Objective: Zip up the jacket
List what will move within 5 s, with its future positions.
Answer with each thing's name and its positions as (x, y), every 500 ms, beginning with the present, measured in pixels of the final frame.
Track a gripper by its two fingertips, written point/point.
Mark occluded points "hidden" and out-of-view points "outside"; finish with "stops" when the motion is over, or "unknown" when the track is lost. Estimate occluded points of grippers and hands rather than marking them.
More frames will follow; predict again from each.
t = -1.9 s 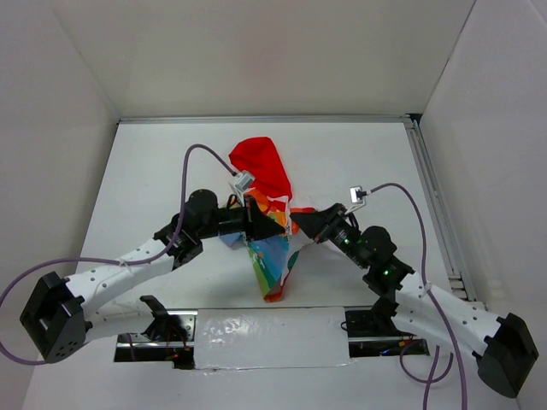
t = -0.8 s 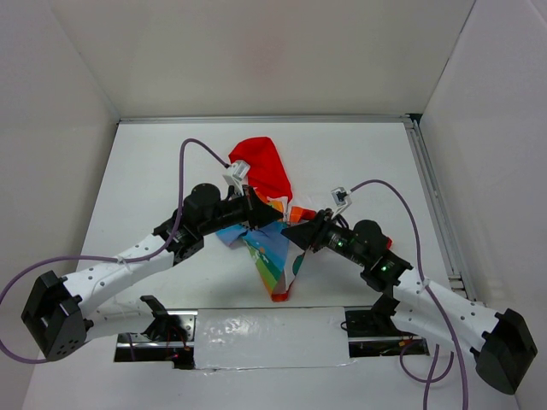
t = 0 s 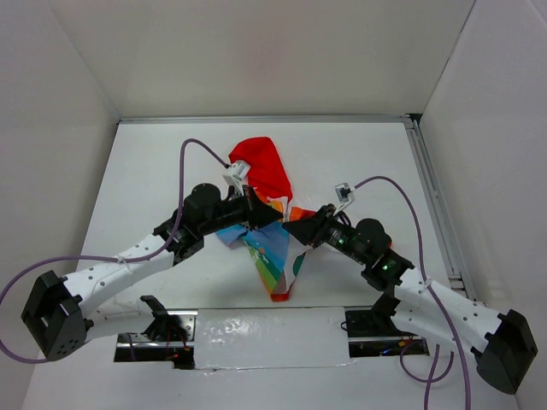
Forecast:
robot's left gripper: (282, 213)/(282, 213) (282, 213)/(282, 213) (281, 216)/(281, 216) (280, 217)/(280, 217) (280, 220)/(280, 220) (282, 224)/(282, 224) (279, 225)/(279, 225) (280, 220)/(280, 220) stops
robot's right gripper: (283, 223)/(287, 222) (285, 223)/(285, 223) (282, 224)/(282, 224) (280, 225)/(280, 225) (286, 225)/(286, 225) (289, 225)/(289, 226) (286, 222)/(286, 225) (289, 223)/(298, 233) (275, 229)/(294, 236) (277, 228)/(287, 231) (281, 229)/(281, 229)

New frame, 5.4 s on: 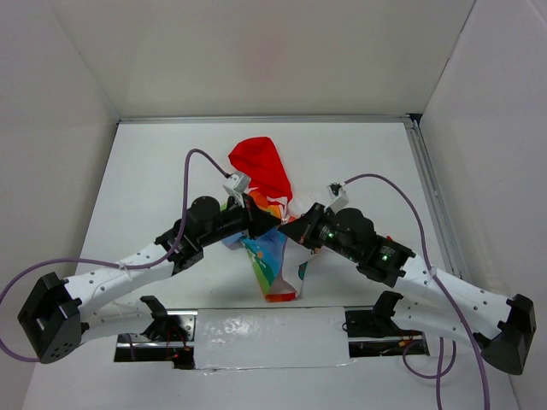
robot's left gripper: (280, 219)/(280, 219) (280, 220)/(280, 220) (281, 238)/(281, 238) (279, 246)/(279, 246) stops
robot's right gripper: (280, 227)/(280, 227) (287, 217)/(287, 217) (288, 209)/(288, 209) (291, 199)/(300, 203) (287, 231)/(300, 229) (280, 242)/(289, 239) (279, 246)/(286, 242) (279, 248)/(285, 245) (279, 248)/(284, 245) stops

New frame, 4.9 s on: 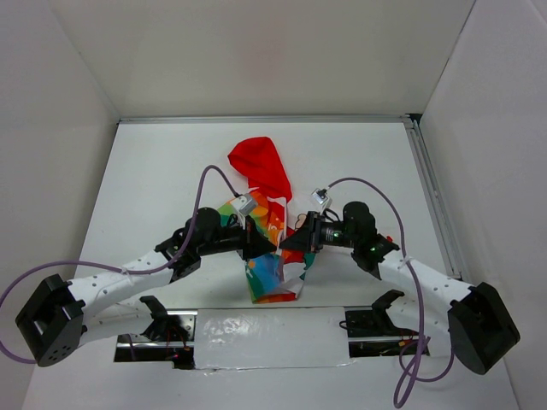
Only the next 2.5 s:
rainbow and white jacket with red hood: (281, 224) (281, 224) (280, 223) (281, 217) (283, 205) (285, 199)
robot's left gripper: (276, 246)/(276, 246) (276, 246)/(276, 246) (274, 254)/(274, 254) (262, 270)/(262, 270) (252, 270)/(265, 280) (234, 260)/(256, 263)
robot's right gripper: (280, 244)/(282, 244) (281, 241)/(285, 240) (292, 219)/(298, 218) (296, 183)/(302, 183) (285, 157)/(291, 158) (332, 135)/(357, 147)

